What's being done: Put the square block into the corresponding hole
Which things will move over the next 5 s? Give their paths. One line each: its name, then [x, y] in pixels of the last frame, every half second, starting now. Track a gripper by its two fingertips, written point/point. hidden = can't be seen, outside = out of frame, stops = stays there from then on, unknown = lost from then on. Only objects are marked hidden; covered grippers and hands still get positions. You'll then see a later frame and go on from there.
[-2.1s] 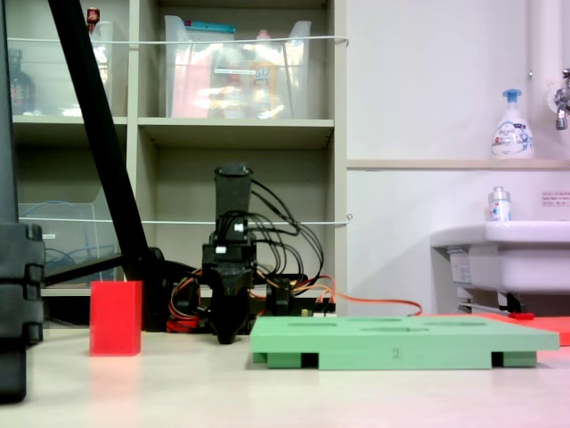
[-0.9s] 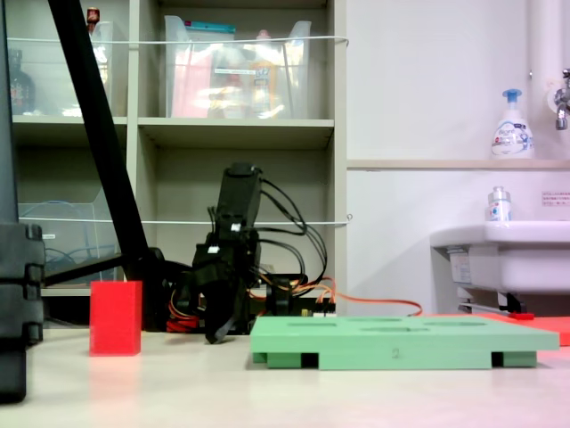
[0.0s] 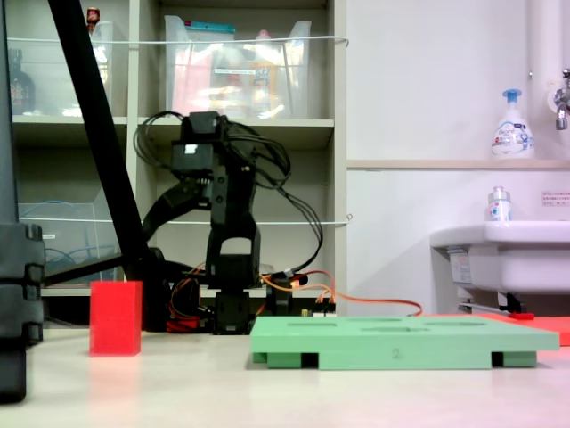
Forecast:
red square block: [116, 318] [116, 318] [116, 318] [122, 318] [135, 305] [149, 284] [243, 258] [297, 268] [311, 283] [318, 284] [319, 284]
gripper: [196, 266]/[214, 262] [174, 263]/[187, 264] [169, 281]/[179, 297] [168, 299]/[176, 315] [168, 318]/[170, 329] [180, 288]/[187, 294] [228, 269]/[265, 270] [269, 279]/[314, 279] [273, 293]/[318, 296] [280, 294]/[326, 298] [280, 294]/[326, 298]

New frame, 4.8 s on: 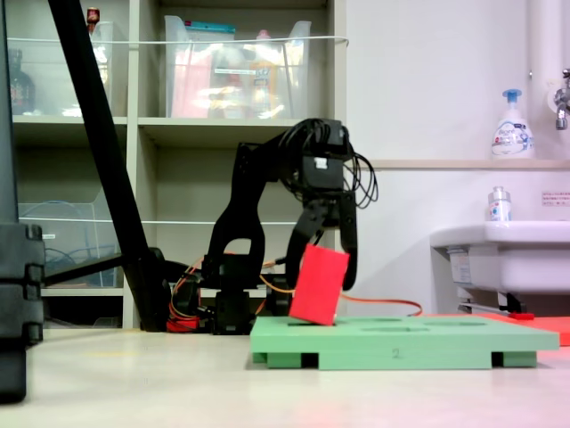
red square block: [319, 284] [319, 284] [319, 282] [320, 286] [319, 301] [314, 312] [311, 317] stops
gripper: [280, 294]/[326, 298] [280, 293]/[325, 297] [279, 289]/[325, 292] [280, 290]/[325, 293] [277, 306]/[322, 312] [260, 307]/[319, 318] [241, 232]/[315, 219] [212, 182]/[236, 137] [227, 301]/[236, 271] [237, 377]/[242, 350] [237, 377]/[239, 351]

